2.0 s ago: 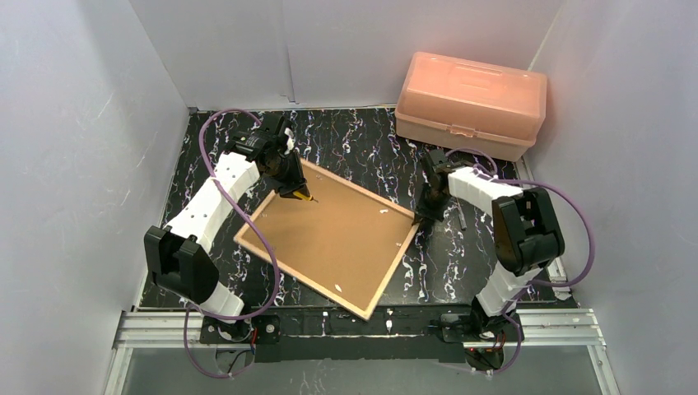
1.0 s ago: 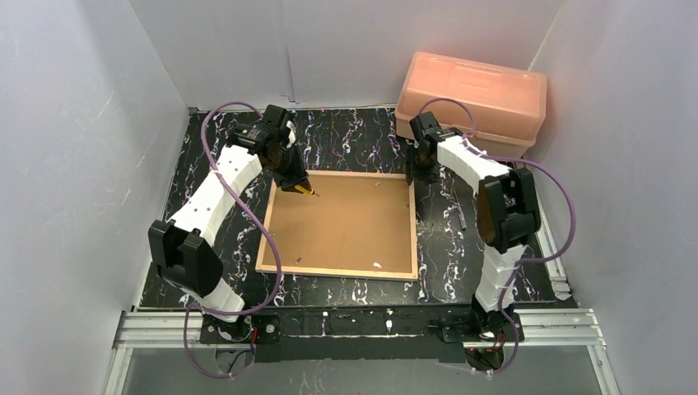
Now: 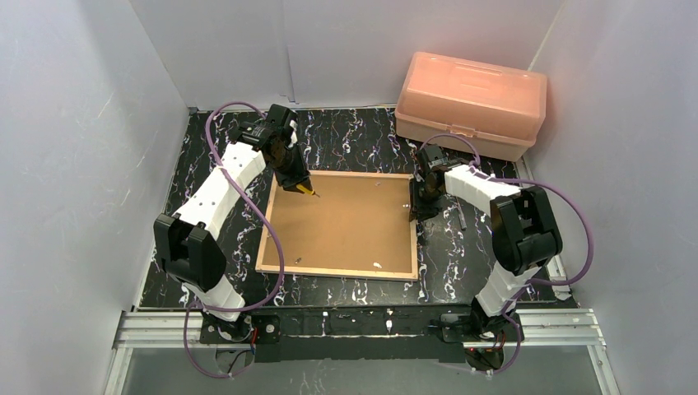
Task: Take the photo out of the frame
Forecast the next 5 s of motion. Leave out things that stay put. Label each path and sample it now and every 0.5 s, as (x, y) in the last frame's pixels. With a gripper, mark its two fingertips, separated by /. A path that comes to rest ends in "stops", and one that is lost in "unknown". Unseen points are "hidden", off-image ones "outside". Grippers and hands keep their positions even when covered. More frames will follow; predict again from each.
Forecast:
yellow-handled screwdriver: (305, 190) (290, 197) (283, 206) (279, 211) (275, 216) (273, 221) stops
robot's left gripper: (305, 191)/(311, 189) (288, 198)/(294, 197) (281, 207)/(286, 207) (272, 211)/(278, 211) (272, 216)/(277, 216) (270, 222)/(276, 222) (270, 229)/(276, 229) (267, 235)/(273, 236) (271, 226)/(277, 226) stops

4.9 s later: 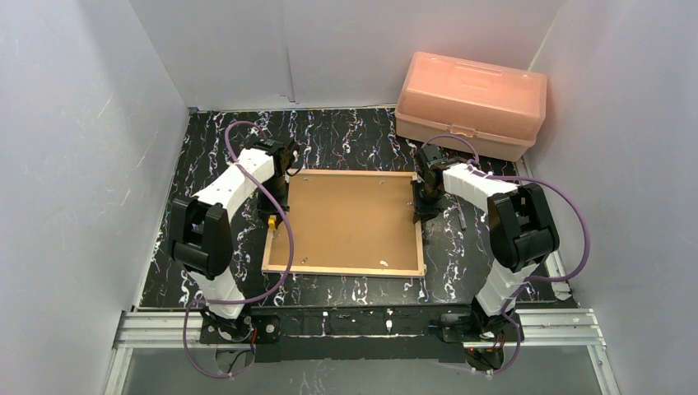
yellow-handled screwdriver: (272, 223) (272, 227) (275, 231) (276, 238) (278, 245) (281, 249) (289, 246) (288, 241) (279, 244) (280, 250) (278, 253)
robot's left gripper: (269, 227)/(275, 227) (271, 233)/(276, 233) (274, 238)/(280, 238) (275, 243)/(281, 243) (277, 254)/(283, 253) (282, 260)/(288, 259) (290, 253)/(296, 252) (290, 242)/(296, 241) (280, 245)/(286, 244) (281, 256)/(287, 254) (279, 260)/(284, 259)
robot's right gripper: (417, 221)/(421, 221) (417, 220)/(421, 221) (418, 219)/(422, 219) (420, 217)/(424, 217) (420, 216)/(425, 216) (421, 215)/(425, 215) (421, 215)/(425, 215) (415, 207)/(426, 207) (410, 204)/(426, 206) stops

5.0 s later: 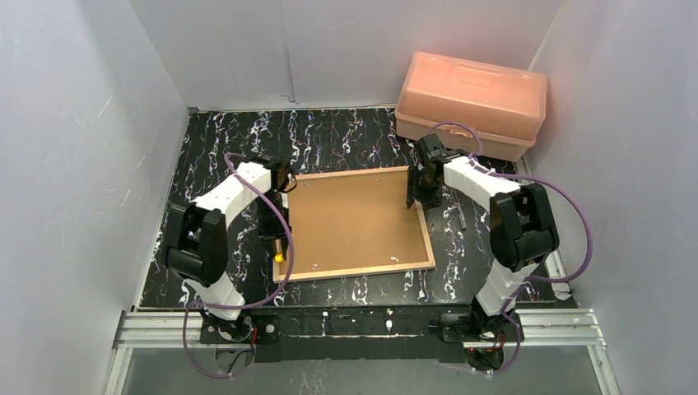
yellow-handled screwdriver: (278, 253) (282, 253) (297, 243) (323, 227) (335, 208) (345, 183) (350, 175) stops
robot's left gripper: (279, 260)/(284, 259) (284, 260)/(289, 259) (293, 251)/(299, 250) (327, 228)/(332, 226) (340, 211)/(344, 207) (347, 180)/(349, 175) (356, 174)/(358, 169) (356, 178)/(359, 174) (345, 182)/(353, 165) (338, 171)/(342, 161) (342, 168)/(343, 166)
robot's right gripper: (409, 206)/(424, 208) (409, 207)/(423, 209) (408, 205)/(422, 206) (370, 203)/(383, 203) (357, 190)/(373, 189) (348, 184)/(366, 180) (351, 184)/(360, 183) (359, 189)/(360, 189) (362, 189)/(364, 189) (357, 190)/(359, 189) (356, 190)/(358, 189)

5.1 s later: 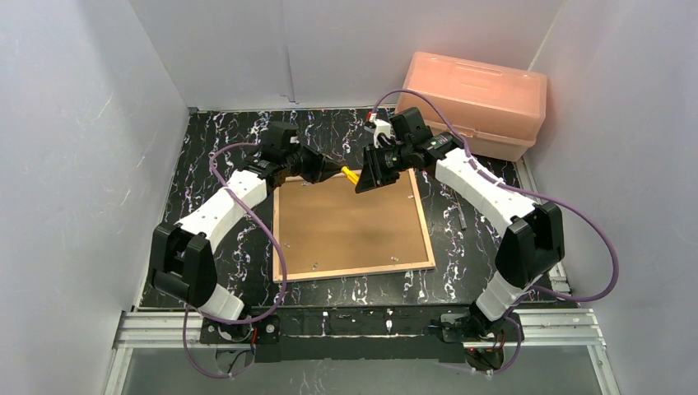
yellow-handled screwdriver: (351, 176) (357, 170) (357, 163) (356, 161) (356, 159) hidden hidden (425, 171) (417, 168) (419, 175) (420, 178)
robot's left gripper: (342, 168)/(343, 166) (343, 171)/(344, 168) (347, 162)/(347, 159) (348, 160)/(348, 157) (349, 160)/(348, 157) (333, 170)/(335, 155) (301, 196)/(314, 189) (267, 205)/(296, 194) (267, 217)/(288, 208) (266, 224)/(283, 217) (268, 229)/(283, 224)
robot's right gripper: (356, 190)/(360, 189) (350, 170)/(370, 167) (353, 157)/(373, 157) (352, 158)/(366, 159) (356, 161)/(359, 161) (379, 165)/(383, 165) (400, 175)/(405, 175) (410, 173)/(415, 174) (414, 168)/(418, 171) (417, 177)/(420, 180) (420, 178)/(423, 181)

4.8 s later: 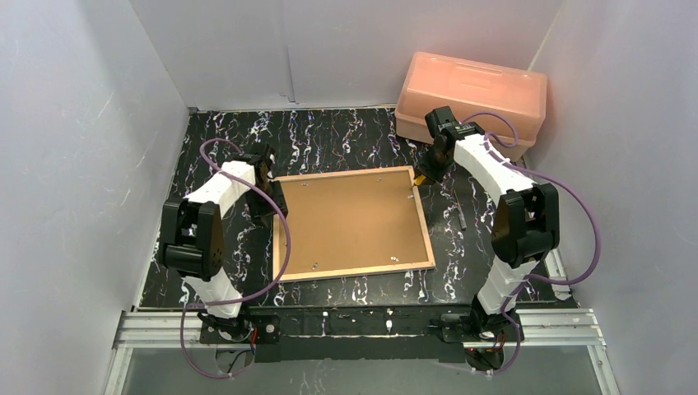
robot's right gripper: (419, 180)/(423, 183) (419, 178)/(422, 182) (420, 182)/(423, 186) (419, 184)/(423, 187) (421, 188)/(424, 191) (418, 190)/(421, 193) (414, 194)/(417, 197) (409, 194)/(412, 197) (414, 192)/(418, 195) stops

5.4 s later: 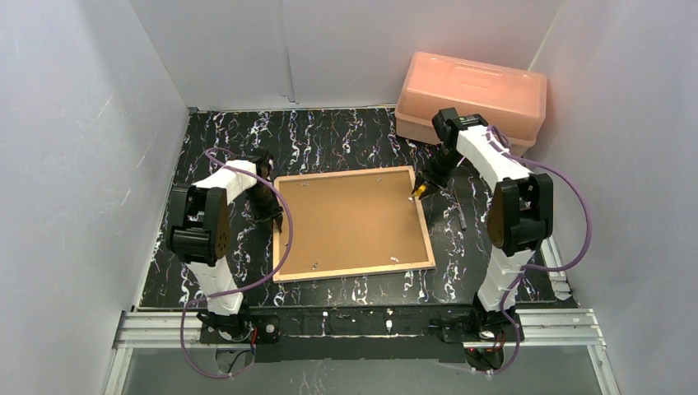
yellow-handled screwdriver: (420, 191) (419, 193) (418, 197) (418, 198) (419, 192) (398, 182) (381, 173) (371, 168) (372, 164) (371, 159) (370, 156)
robot's left gripper: (275, 232)/(280, 231) (275, 233)/(280, 231) (275, 232)/(280, 230) (275, 232)/(280, 230) (274, 233)/(279, 232) (271, 232)/(282, 228) (276, 214)/(292, 205) (307, 191)/(320, 177) (330, 184)/(342, 160) (347, 176)/(353, 144) (355, 172)/(361, 146)
robot's right gripper: (417, 195)/(420, 198) (415, 199)/(419, 202) (414, 204)/(418, 206) (414, 212)/(419, 213) (413, 197)/(418, 198) (401, 189)/(406, 189) (374, 179)/(379, 179) (368, 175)/(373, 175) (372, 169)/(377, 169) (368, 164)/(373, 163) (364, 166)/(368, 165)

